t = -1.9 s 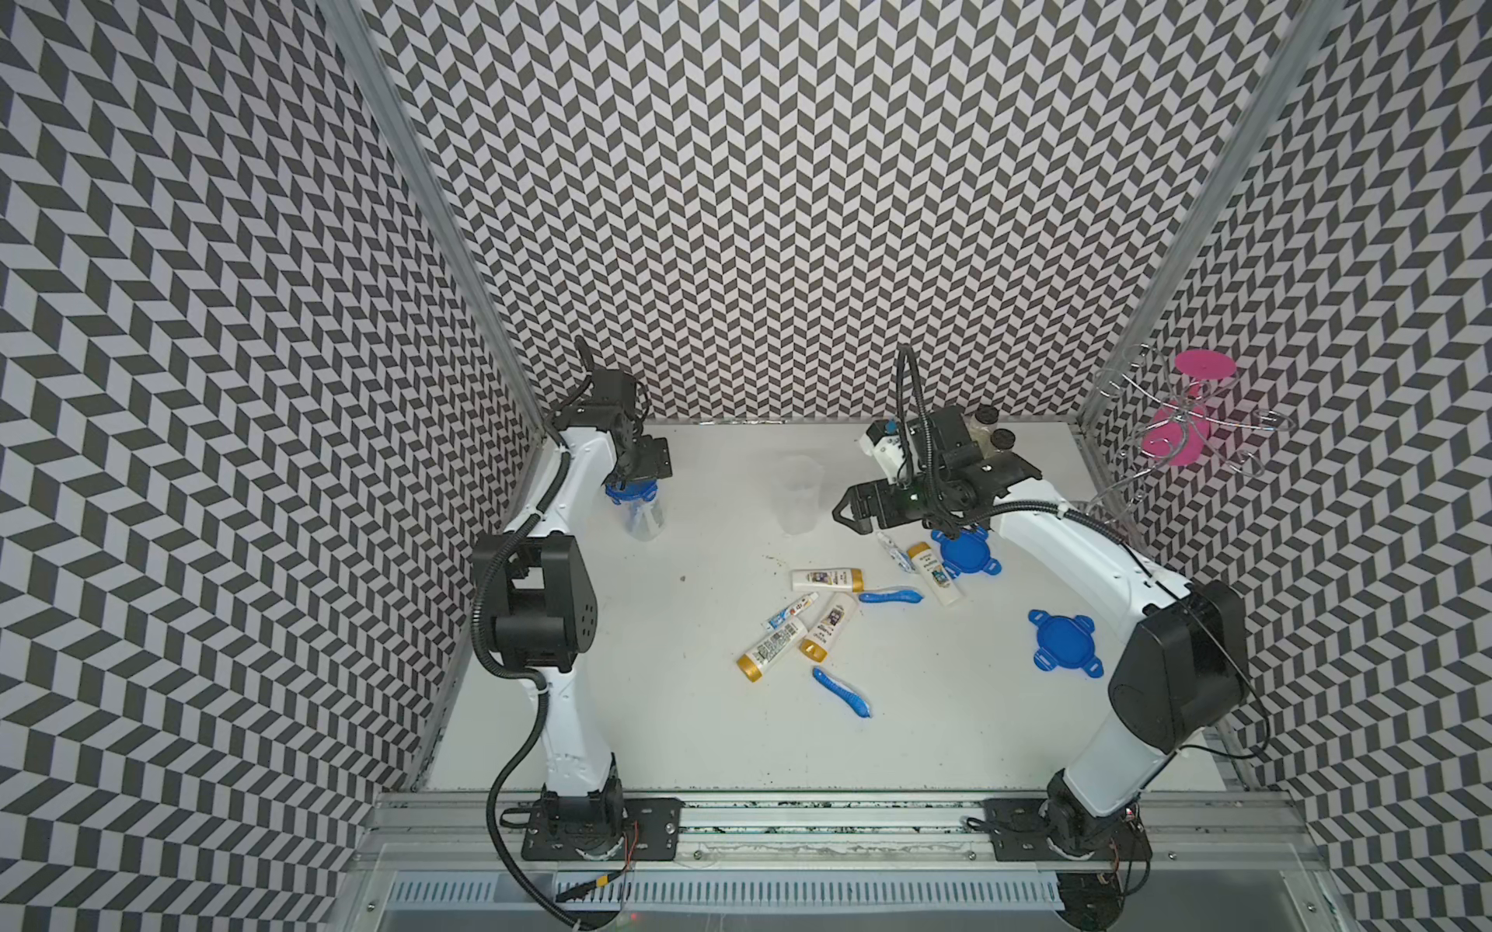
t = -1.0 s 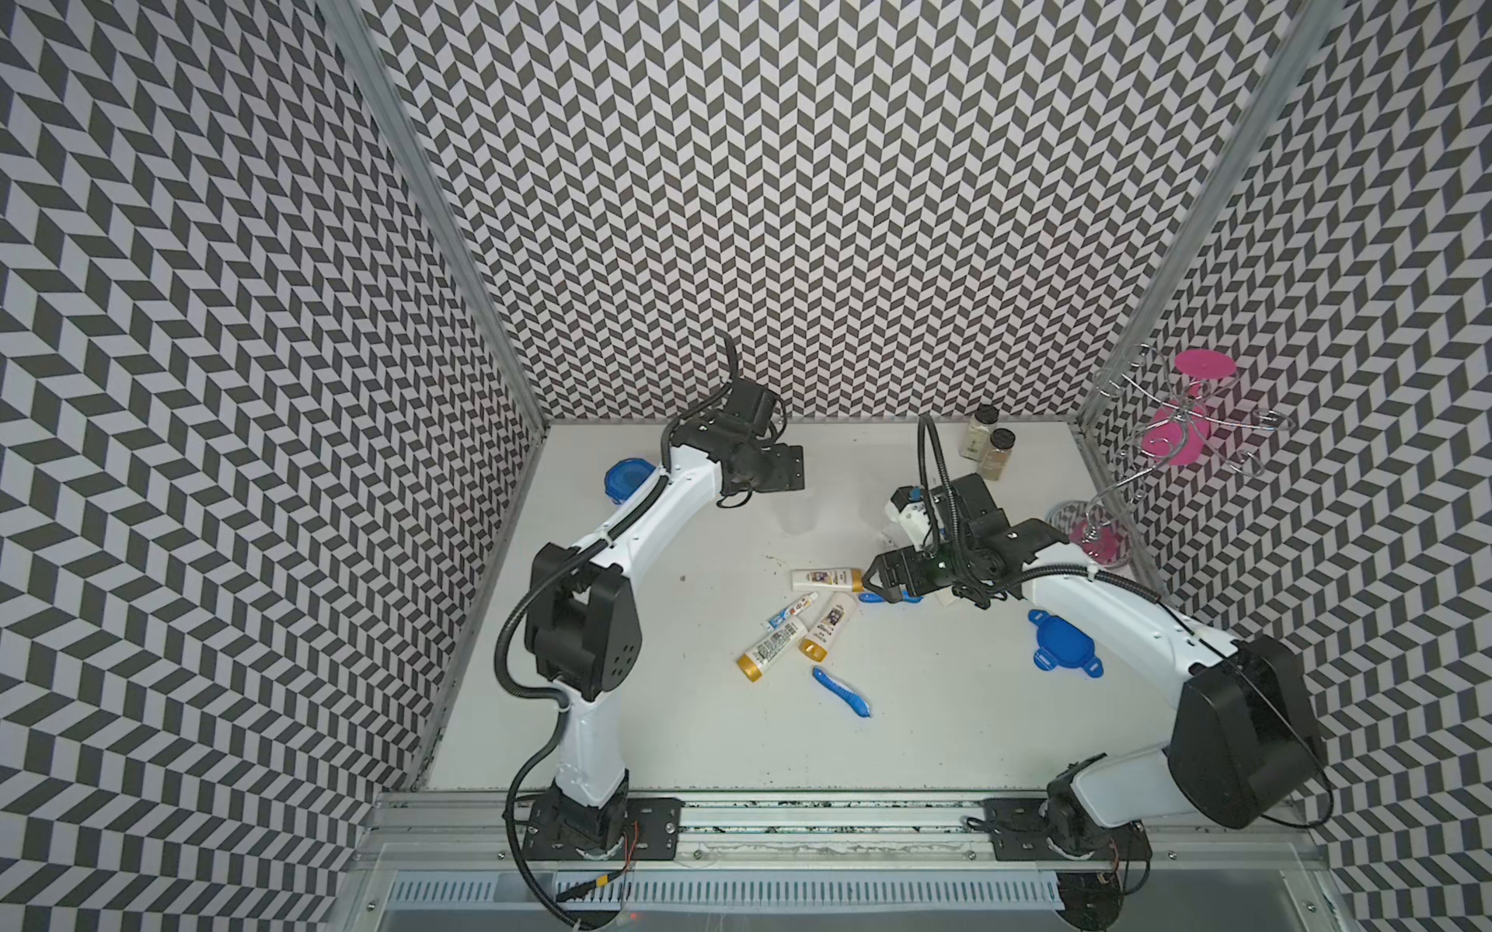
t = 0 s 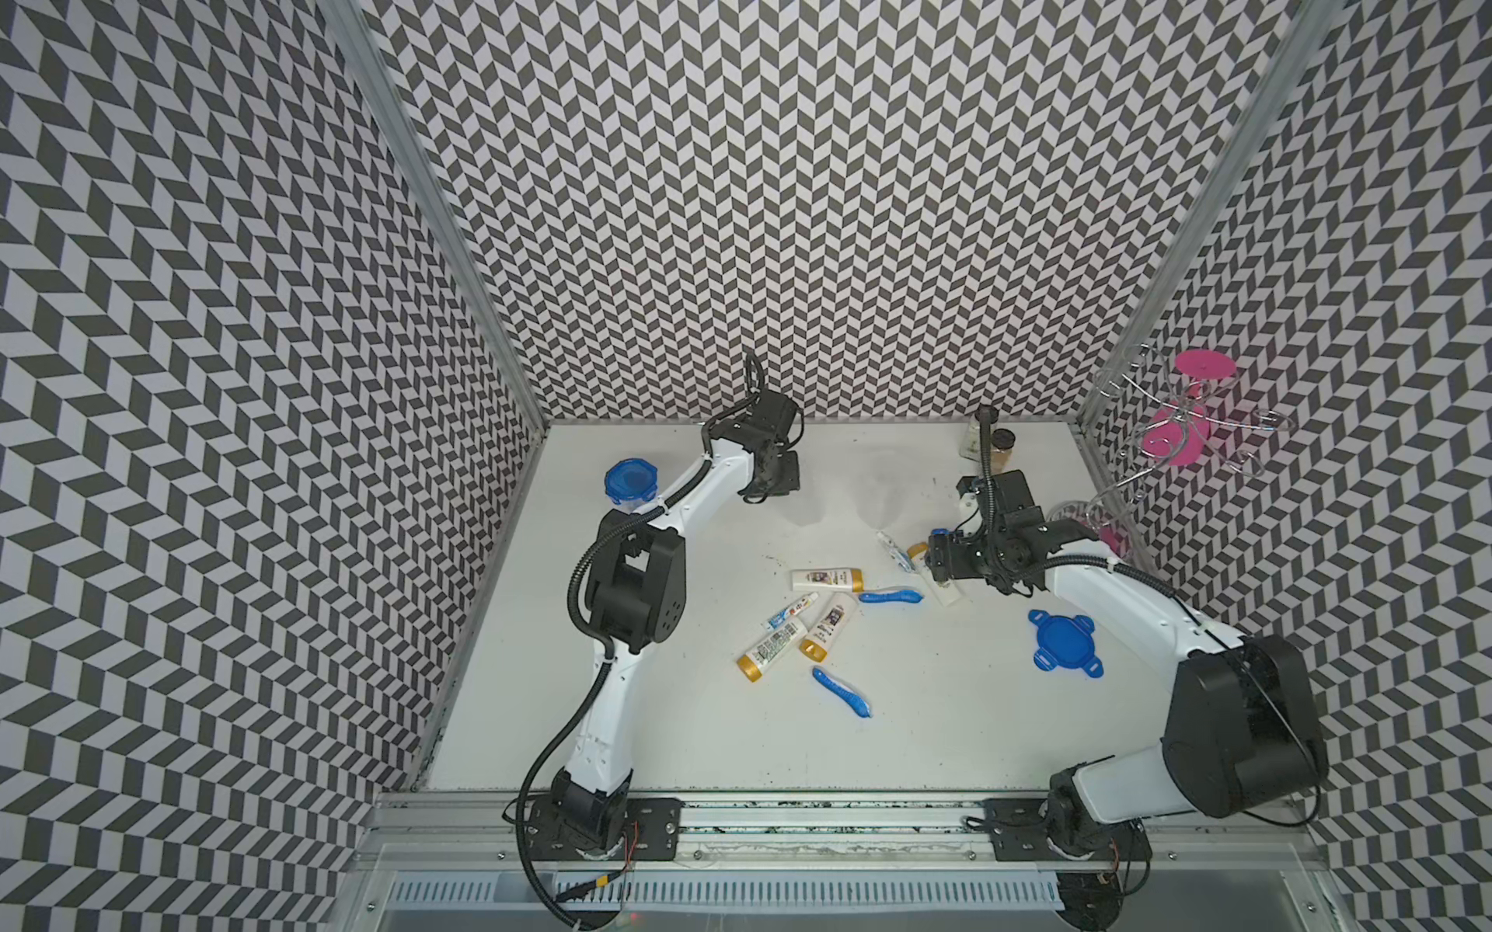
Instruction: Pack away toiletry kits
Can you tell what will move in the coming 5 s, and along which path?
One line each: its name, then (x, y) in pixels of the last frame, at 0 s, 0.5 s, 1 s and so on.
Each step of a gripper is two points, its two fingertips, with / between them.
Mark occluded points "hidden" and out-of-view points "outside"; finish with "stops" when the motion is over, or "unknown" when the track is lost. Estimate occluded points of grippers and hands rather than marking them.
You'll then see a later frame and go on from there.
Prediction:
clear plastic container: (800, 499) (783, 515) (766, 542) stops
white tube with orange cap: (935, 571) (940, 573) (944, 580) (944, 580) (948, 582) (952, 586) (934, 583) (901, 577) (859, 556) (786, 507) (776, 518)
robot's left gripper: (773, 485)/(782, 484) (755, 513)/(757, 513) (743, 540)/(745, 541) (723, 535)/(757, 542) (707, 508)/(766, 513) (718, 482)/(777, 481) (764, 502)/(813, 500) (854, 520)/(892, 524) (871, 534)/(876, 534) (772, 465)/(782, 465) (776, 480)/(787, 482)
robot's right gripper: (929, 559)/(978, 556) (926, 566)/(969, 563) (927, 573)/(956, 570) (926, 571)/(956, 568) (929, 573)/(955, 571) (934, 580)/(953, 578) (936, 564)/(954, 561) (878, 566)/(891, 556) (853, 561)/(865, 550) (842, 552)/(870, 529) (846, 574)/(879, 554)

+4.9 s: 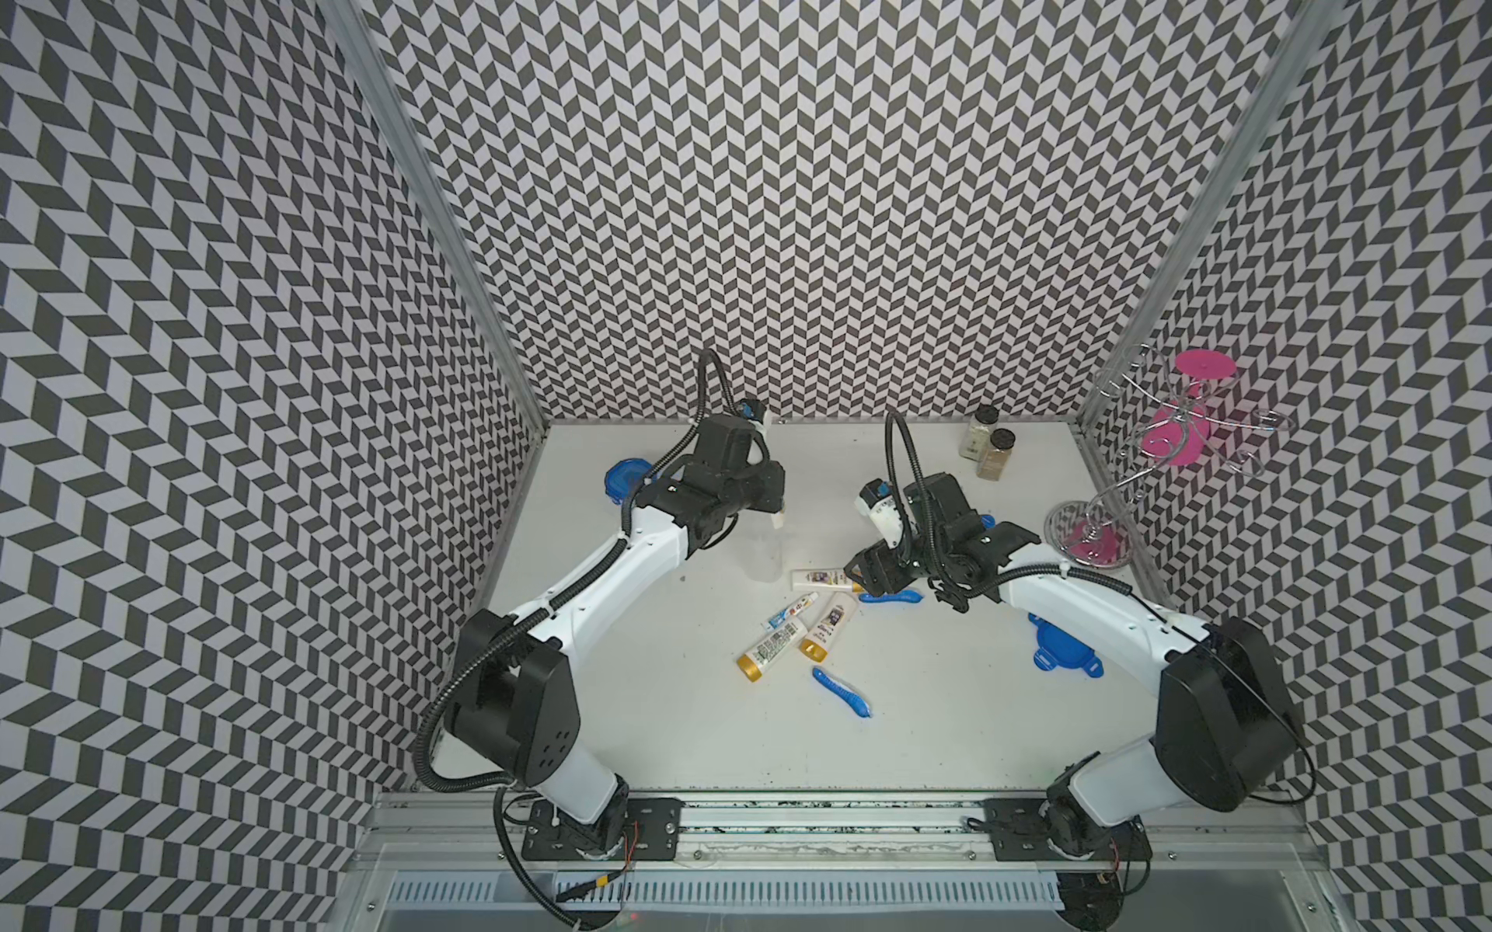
white tube with orange cap: (776, 515) (774, 532) (772, 549) hidden (772, 552) stops
white tube with orange cap: (825, 627) (825, 627) (825, 627) (825, 627) (825, 627) (842, 641) (874, 650) (879, 652) (877, 652) hidden (861, 615)
robot's left gripper: (770, 472)/(781, 474) (766, 503)/(778, 506) (757, 512)/(784, 518) (799, 504)/(840, 522) (822, 603)/(854, 619) (829, 637)/(860, 656) (860, 637)/(889, 661) (877, 604)/(908, 641) (862, 638)/(891, 674) (848, 645)/(869, 674) (846, 646)/(852, 653)
robot's right gripper: (846, 572)/(878, 552) (846, 576)/(880, 555) (846, 572)/(882, 551) (880, 543)/(922, 533) (916, 562)/(961, 568) (918, 559)/(962, 565) (926, 554)/(971, 560) (949, 573)/(993, 588) (950, 565)/(994, 579) stops

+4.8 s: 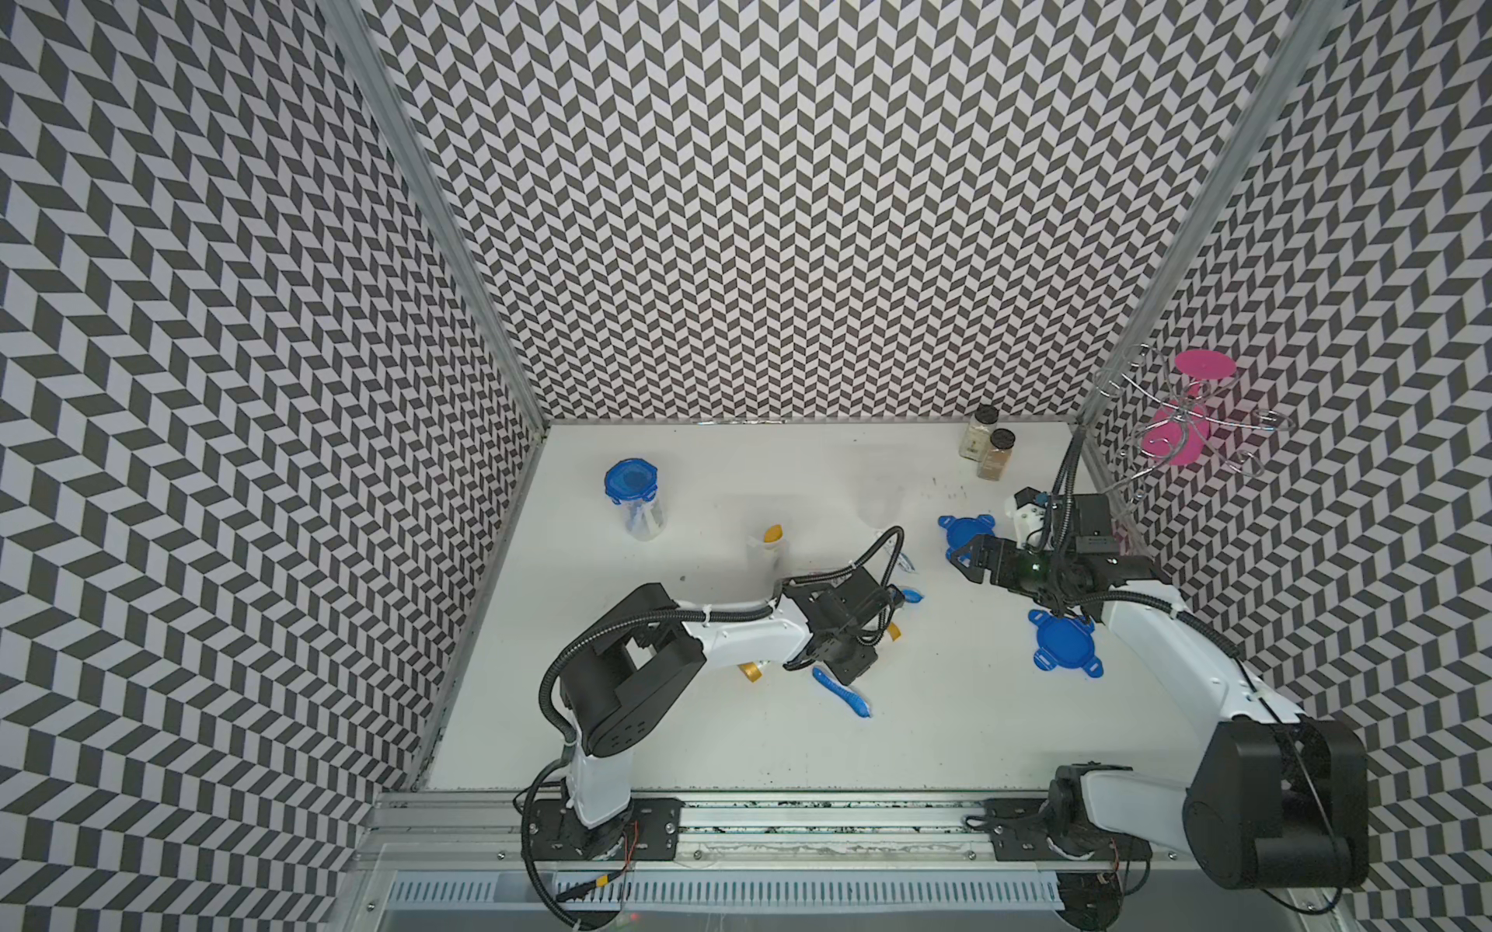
white tube with orange cap: (867, 634) (851, 586) (837, 554) (819, 542) (792, 515) (773, 495) (766, 521) (759, 546) stops
robot's left gripper: (850, 648)/(858, 658) (843, 582)/(851, 588) (823, 580)/(833, 586) (817, 577)/(827, 583) (713, 550)/(763, 558) (687, 575)/(736, 572) (710, 591)/(758, 592) (734, 620)/(780, 626) (715, 621)/(760, 613) (709, 605)/(751, 591) (693, 598)/(735, 581)
robot's right gripper: (952, 558)/(996, 571) (911, 562)/(947, 566) (842, 561)/(859, 550) (825, 555)/(830, 553) (783, 491)/(791, 485) (767, 487)/(776, 482) (768, 496)/(779, 491) (761, 502)/(781, 491) (830, 596)/(864, 572) (834, 697)/(866, 666) (837, 699)/(855, 678)

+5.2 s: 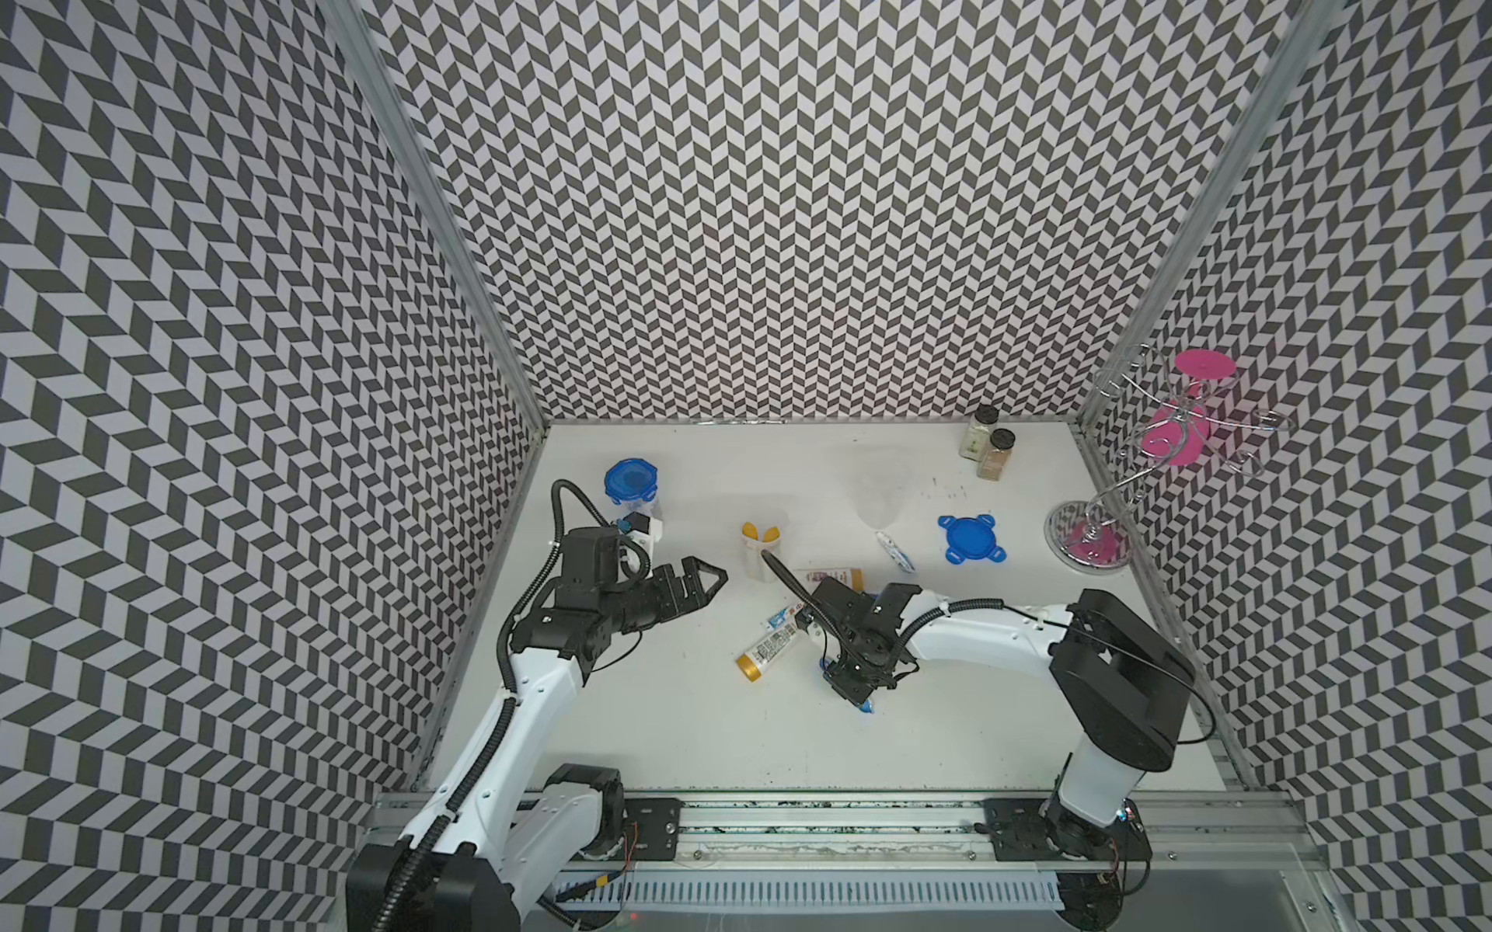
blue folding toothbrush: (846, 687) (849, 680) (825, 624) (819, 621) (789, 577) (757, 507) hidden hidden hidden hidden hidden
robot's left gripper: (683, 594)/(725, 575) (678, 586)/(719, 572) (768, 602)/(802, 603) (817, 600)/(832, 601) (803, 564)/(809, 565) (748, 464)/(755, 464) (764, 464)/(772, 464) (766, 479)/(774, 480) (765, 480)/(773, 481) (757, 492)/(780, 496) (753, 490)/(792, 496)
robot's right gripper: (842, 694)/(855, 678) (847, 682)/(855, 673) (820, 630)/(828, 621) (814, 631)/(820, 621) (805, 628)/(825, 600) (831, 581)/(877, 550) (866, 589)/(915, 570) (867, 596)/(916, 578) (867, 600)/(914, 581) (872, 589)/(915, 571) (886, 565)/(916, 554)

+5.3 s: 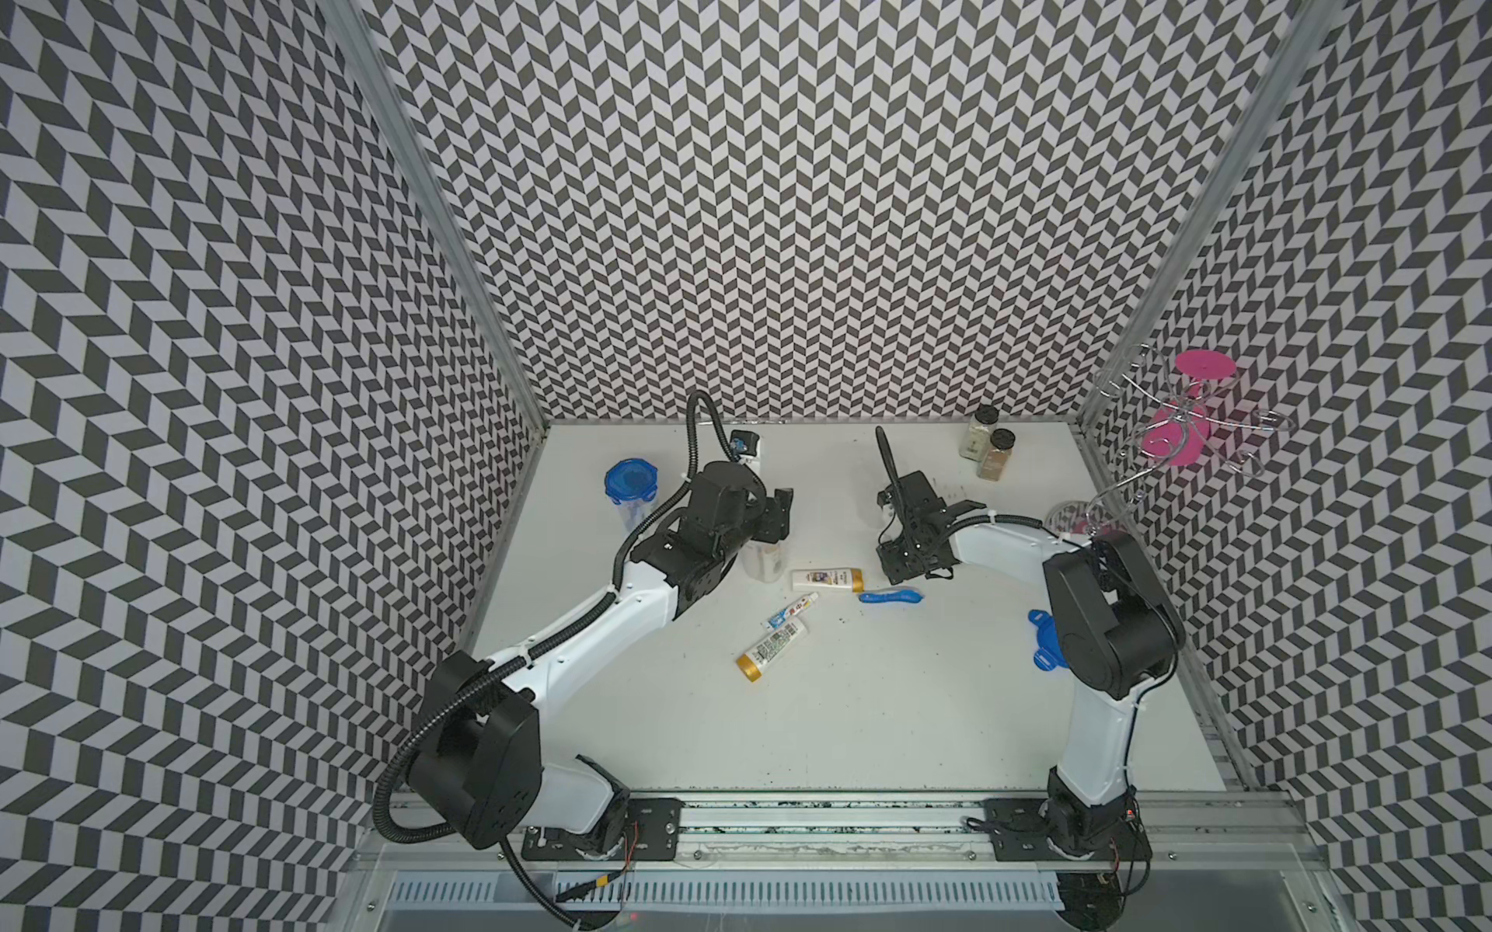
small toothpaste tube: (898, 555) (898, 555) (886, 538) (858, 535) (834, 544) (825, 543) (811, 539) (798, 534) (805, 572) (795, 570) (765, 512)
robot's left gripper: (749, 486)/(790, 492) (729, 472)/(771, 476) (728, 488)/(780, 493) (765, 495)/(810, 498) (808, 514)/(840, 517) (821, 519)/(823, 519) (756, 460)/(758, 460) (781, 485)/(782, 485) (812, 569)/(814, 570) (799, 549)/(801, 550) (755, 476)/(757, 476)
robot's right gripper: (887, 569)/(911, 560) (896, 565)/(901, 564) (895, 561)/(899, 560) (852, 556)/(854, 554) (827, 557)/(829, 555) (820, 557)/(828, 547) (822, 565)/(852, 540) (863, 564)/(902, 550) (873, 593)/(916, 584) stops

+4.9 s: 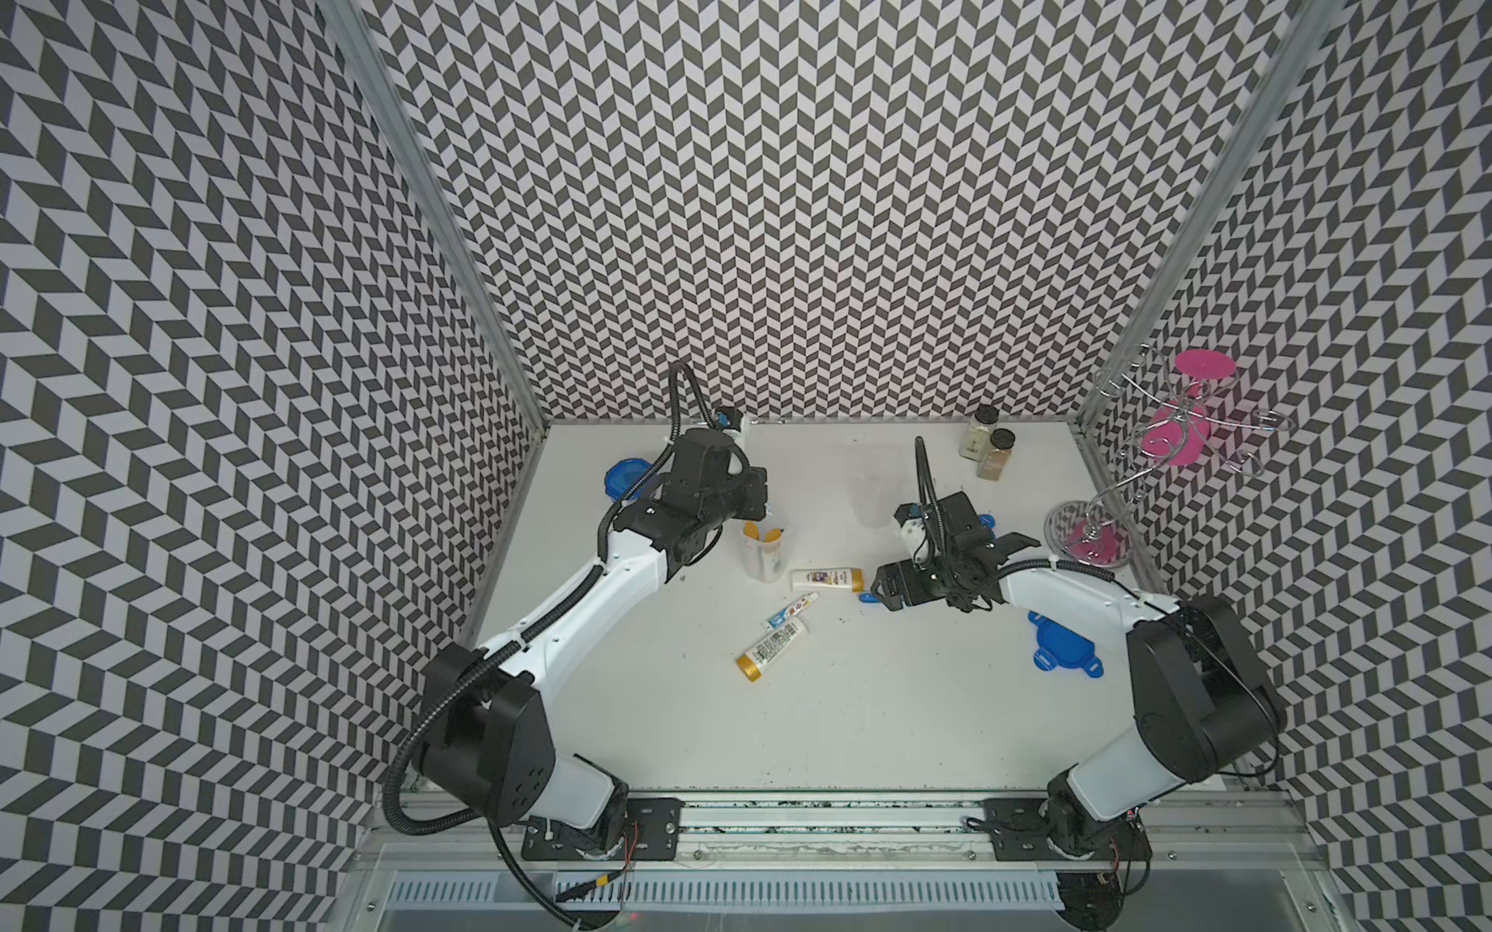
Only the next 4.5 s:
small toothpaste tube: (765, 508) (765, 525) (765, 544) stops
blue clip lid: (972, 538) (972, 538) hidden (972, 538) (972, 538) (970, 537) (970, 536) (971, 536) (972, 536) (918, 519)
robot's left gripper: (757, 476)/(759, 477) (756, 493)/(758, 493) (747, 491)/(782, 496) (738, 469)/(796, 478) (743, 477)/(799, 487) (748, 481)/(802, 488) (751, 483)/(804, 491) (746, 491)/(799, 498) (725, 482)/(778, 485) (677, 492)/(729, 484)
robot's right gripper: (874, 592)/(917, 581) (876, 579)/(921, 567) (888, 566)/(936, 557) (952, 527)/(1007, 537) (966, 528)/(1020, 538) (960, 519)/(1011, 528) (949, 526)/(1000, 534) (945, 535)/(996, 537) (949, 538)/(994, 538) (922, 520)/(971, 510)

